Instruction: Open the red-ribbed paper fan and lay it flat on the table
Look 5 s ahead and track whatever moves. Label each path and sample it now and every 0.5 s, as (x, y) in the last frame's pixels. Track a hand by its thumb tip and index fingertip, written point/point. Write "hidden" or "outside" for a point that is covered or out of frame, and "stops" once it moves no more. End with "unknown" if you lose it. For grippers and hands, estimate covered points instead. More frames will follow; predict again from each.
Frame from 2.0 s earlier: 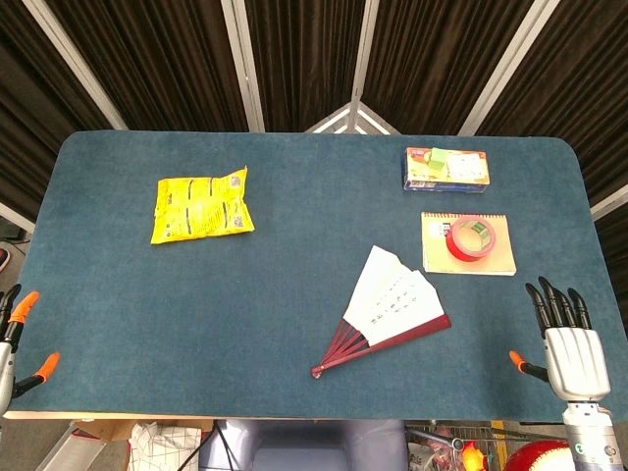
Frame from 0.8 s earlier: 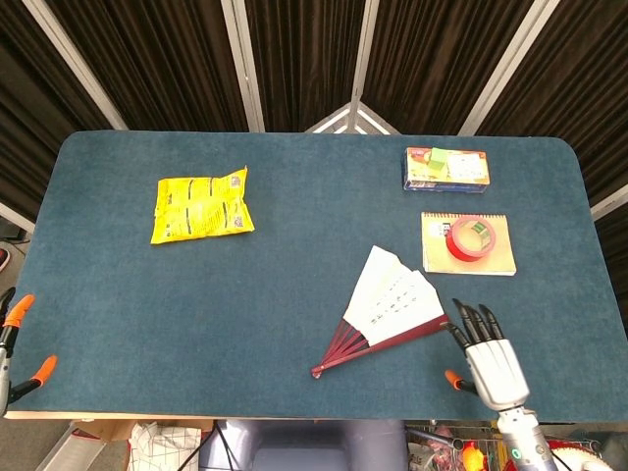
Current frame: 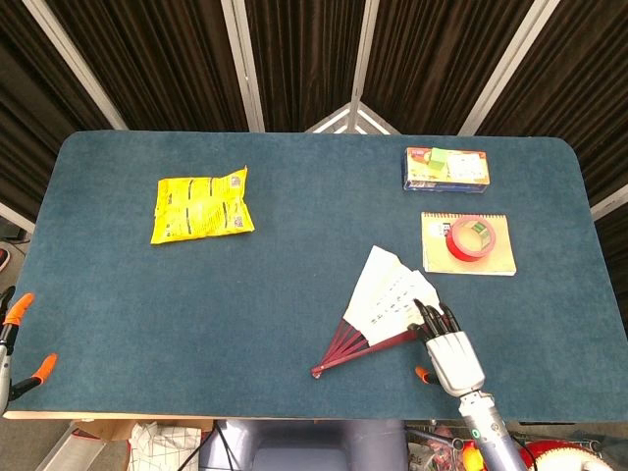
red-ribbed paper fan: (387, 308) (387, 308) (387, 308) (387, 308) (386, 305) (386, 306) (386, 304) (414, 295) (410, 286) (370, 277) (319, 259)
left robot hand: (55, 355)/(31, 294) (55, 355)/(32, 293) (56, 354)/(33, 293) (57, 354)/(34, 293) (57, 355)/(35, 294) (58, 355)/(36, 295) (59, 356)/(37, 295) (63, 356)/(43, 295) (72, 355)/(58, 296) (97, 347)/(89, 287) (132, 322)/(123, 264)
right robot hand: (416, 368)/(409, 327) (408, 358)/(402, 326) (398, 356)/(394, 326) (394, 349)/(390, 325) (392, 339)/(391, 323) (392, 340)/(390, 324) (391, 338)/(389, 322) (403, 322)/(403, 310) (402, 300)/(402, 290) (373, 278)/(374, 270) (326, 256)/(328, 249)

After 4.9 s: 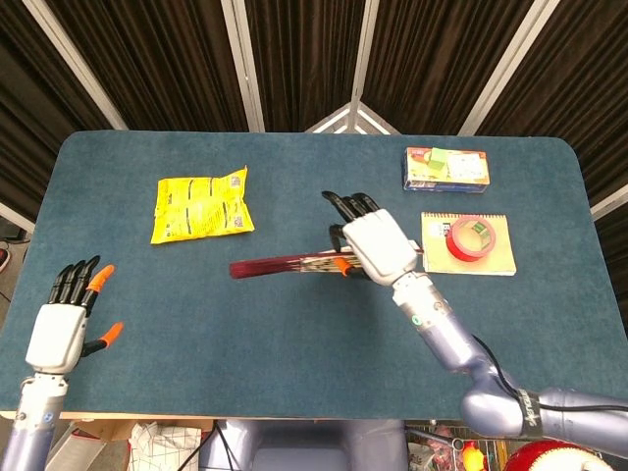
red-ribbed paper fan: (329, 261) (281, 253) (249, 266) (257, 266) (253, 272) (253, 274) (267, 267) (282, 241) (283, 217) (283, 219) (286, 212)
left robot hand: (122, 324)/(113, 266) (171, 314)/(164, 257) (214, 304)/(209, 254) (207, 286)/(205, 263) (224, 287)/(223, 257) (248, 295)/(242, 263) (238, 295)/(240, 275) (223, 281)/(222, 263) (182, 255)/(181, 242) (175, 258)/(174, 246) (160, 254)/(158, 244)
right robot hand: (336, 258)/(338, 250) (286, 250)/(287, 242) (255, 266)/(256, 256) (268, 260)/(270, 252) (266, 264)/(268, 256) (267, 266)/(269, 258) (277, 264)/(275, 255) (305, 245)/(304, 234) (346, 232)/(344, 219) (358, 241)/(356, 228) (372, 241)/(373, 230)

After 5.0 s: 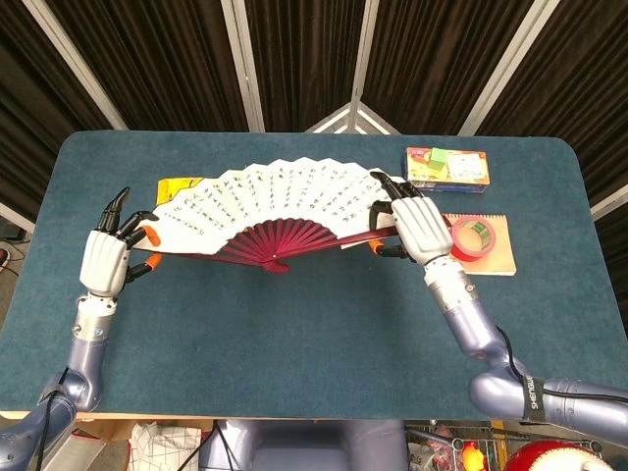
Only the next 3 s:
red-ribbed paper fan: (286, 212) (278, 223) (269, 228) (261, 232) stops
left robot hand: (160, 254)/(158, 244) (161, 255)/(160, 246) (164, 258)/(165, 250) (152, 276)/(156, 226) (105, 315)/(111, 248) (67, 350)/(64, 281) (47, 370)/(36, 300)
right robot hand: (372, 241)/(373, 230) (382, 245)/(374, 210) (411, 251)/(406, 195) (434, 252)/(428, 192) (430, 262)/(427, 200) (469, 310)/(474, 248) (499, 345)/(509, 283)

